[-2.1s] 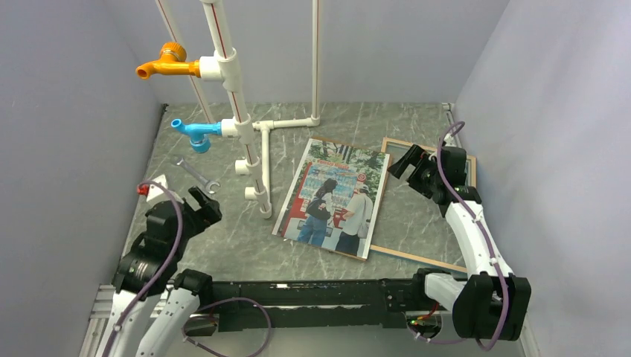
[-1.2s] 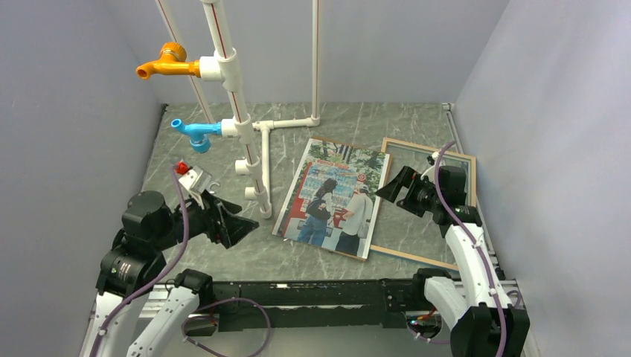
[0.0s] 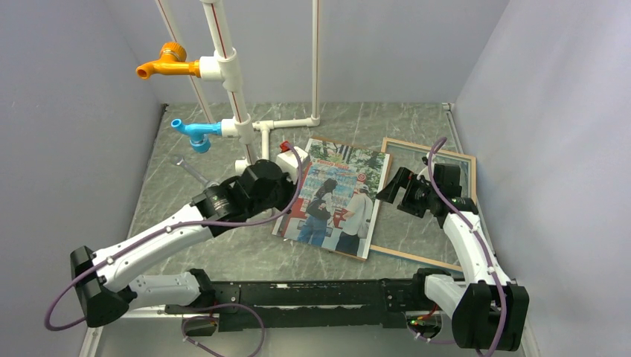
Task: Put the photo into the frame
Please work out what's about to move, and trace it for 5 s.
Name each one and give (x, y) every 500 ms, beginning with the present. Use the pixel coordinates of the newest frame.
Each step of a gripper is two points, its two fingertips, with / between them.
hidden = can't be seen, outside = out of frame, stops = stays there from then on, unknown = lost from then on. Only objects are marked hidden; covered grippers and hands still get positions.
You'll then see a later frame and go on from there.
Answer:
white pipe stand with taps: (235, 105) (225, 104) (200, 102) (180, 102) (174, 102) stops
photo of two people: (332, 197) (332, 197) (332, 197) (333, 198) (333, 199) (333, 199) (323, 197) (311, 197) stops
brown backing board: (334, 196) (334, 196) (334, 196) (334, 196) (334, 196) (334, 196) (324, 194) (313, 193) stops
clear plastic sheet: (328, 206) (328, 206) (328, 206) (328, 207) (328, 209) (328, 209) (316, 207) (303, 207) stops
robot's left gripper: (299, 191)/(299, 191) (275, 184)/(275, 184) (240, 179)/(240, 179) (215, 185)/(215, 185) (217, 178)/(239, 179) (240, 177)/(260, 179) (246, 186)/(263, 186) (246, 189)/(263, 188) (244, 194)/(263, 193) (247, 201)/(267, 200) (251, 203)/(271, 203)
robot's right gripper: (378, 195)/(398, 206) (378, 195)/(398, 206) (377, 196)/(397, 206) (380, 198)/(402, 209) (375, 203)/(393, 217) (364, 194)/(377, 208) (352, 194)/(359, 202) (345, 204)/(350, 208) (341, 199)/(365, 205) (354, 204)/(379, 209) (358, 205)/(379, 209)

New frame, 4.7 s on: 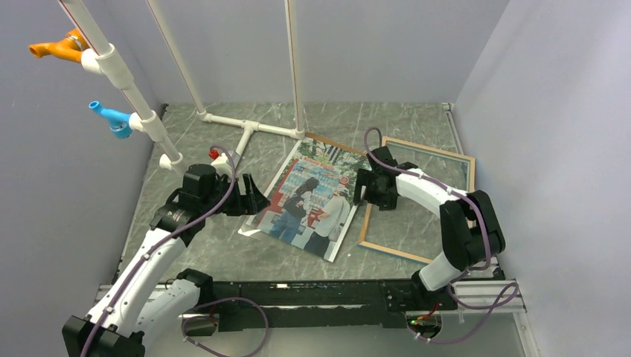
photo of two people: (311, 198) (311, 198) (311, 198) (303, 199) (298, 199) stops
brown backing board: (313, 193) (313, 193) (313, 193) (305, 194) (300, 194) stops
clear plastic sheet: (303, 205) (303, 205) (303, 205) (292, 204) (286, 204) stops
wooden picture frame: (422, 202) (422, 202) (422, 202) (412, 198) stops
robot's left gripper: (250, 202)/(269, 202) (252, 204)/(272, 204) (254, 206)/(274, 206) (256, 206)/(276, 207) (256, 208)/(276, 209) (255, 209)/(275, 210) (257, 231)/(276, 227) (265, 253)/(281, 245) (273, 265)/(288, 256) (277, 254)/(287, 246) (275, 248)/(283, 240)
robot's right gripper: (356, 203)/(379, 208) (360, 205)/(373, 207) (368, 205)/(374, 206) (364, 210)/(366, 210) (355, 217)/(373, 215) (345, 210)/(374, 210) (342, 208)/(367, 216) (338, 218)/(358, 228) (333, 221)/(351, 232) (324, 227)/(342, 237) (309, 224)/(325, 234)

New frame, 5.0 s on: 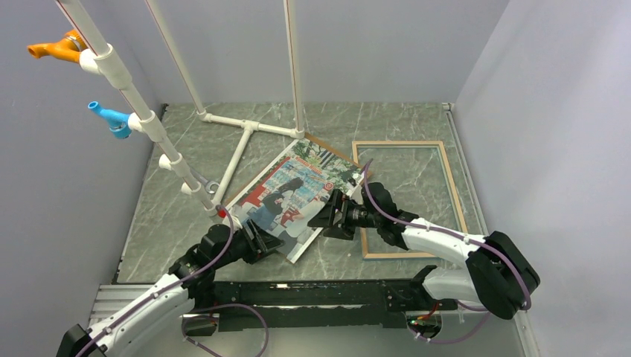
robot's right gripper: (308, 223)/(323, 233) (304, 220)/(318, 232) (305, 221)/(319, 233) (302, 219)/(318, 231) (304, 220)/(320, 232) (324, 202)/(340, 215) (354, 161)/(371, 176) (350, 150)/(366, 164) (344, 152)/(358, 165) (343, 151)/(357, 163) (332, 147)/(347, 157)

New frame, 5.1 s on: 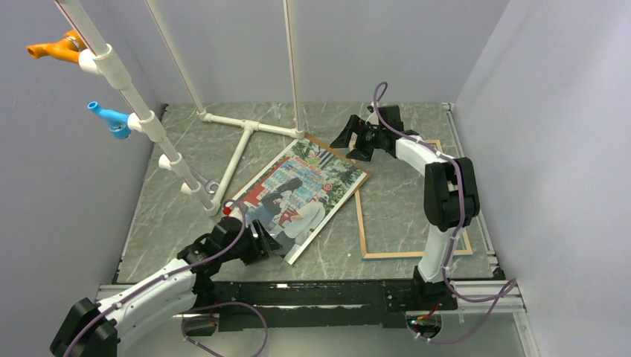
robot's left gripper: (268, 254)/(281, 247) (268, 253)/(278, 247) (271, 247)/(280, 241) (272, 246)/(280, 240) (273, 244)/(281, 238) stops
robot's right gripper: (332, 146)/(347, 156) (315, 186)/(331, 194) (313, 201)/(329, 212) (310, 200)/(323, 213) (308, 205)/(318, 219) (305, 219)/(315, 232) (303, 233)/(313, 247) (310, 229)/(322, 241) (312, 226)/(324, 240) (319, 205)/(327, 217) (326, 201)/(336, 214)

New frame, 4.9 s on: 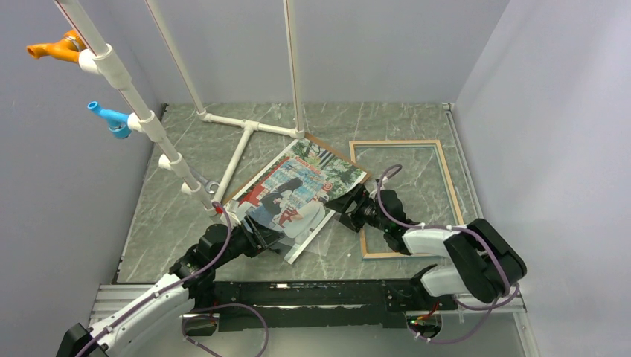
clear plastic sheet: (293, 205) (292, 205) (292, 205) (294, 204) (313, 196) (367, 180) (404, 178) stops
robot's left gripper: (276, 240)/(283, 234) (276, 240)/(283, 234) (275, 241)/(283, 235) (274, 243)/(282, 237) (271, 237)/(285, 231) (288, 228)/(312, 230) (320, 220)/(343, 234) (300, 216)/(317, 227) (301, 224)/(303, 226) (318, 235)/(318, 235) (312, 246)/(326, 255)
robot's right gripper: (326, 202)/(335, 215) (331, 187)/(337, 197) (327, 189)/(331, 196) (330, 191)/(331, 191) (351, 178)/(351, 179) (410, 154)/(411, 154) (447, 166)/(447, 167) (448, 172)/(448, 172) (444, 173)/(444, 173) stops

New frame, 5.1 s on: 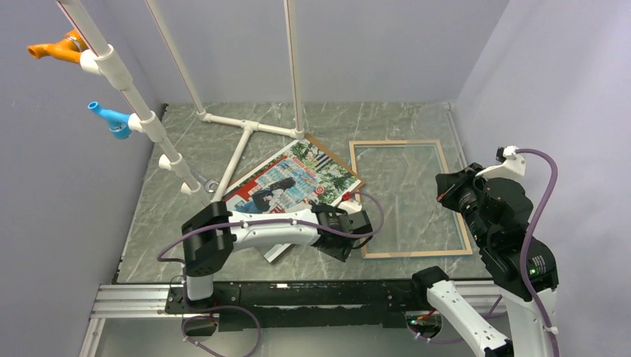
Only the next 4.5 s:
wooden picture frame: (406, 198) (406, 198) (406, 198) (407, 198) (413, 200) (422, 205) (424, 206) (424, 206) (424, 206) (409, 206)
robot's left gripper: (319, 244)/(338, 254) (330, 232)/(354, 238) (351, 226)/(371, 228) (354, 223)/(364, 224) (363, 221)/(368, 222) (371, 214)/(375, 215) (344, 215)/(344, 215) (364, 205)/(383, 210) (366, 217)/(376, 220) (359, 217)/(359, 218)
robot's right gripper: (439, 174)/(439, 175) (439, 171)/(439, 171) (429, 169)/(429, 169) (435, 166)/(435, 166) (435, 168)/(435, 169) (436, 168)/(436, 168) (427, 170)/(428, 170) (432, 171)/(432, 171) (443, 171)/(443, 171) (438, 172)/(439, 172)

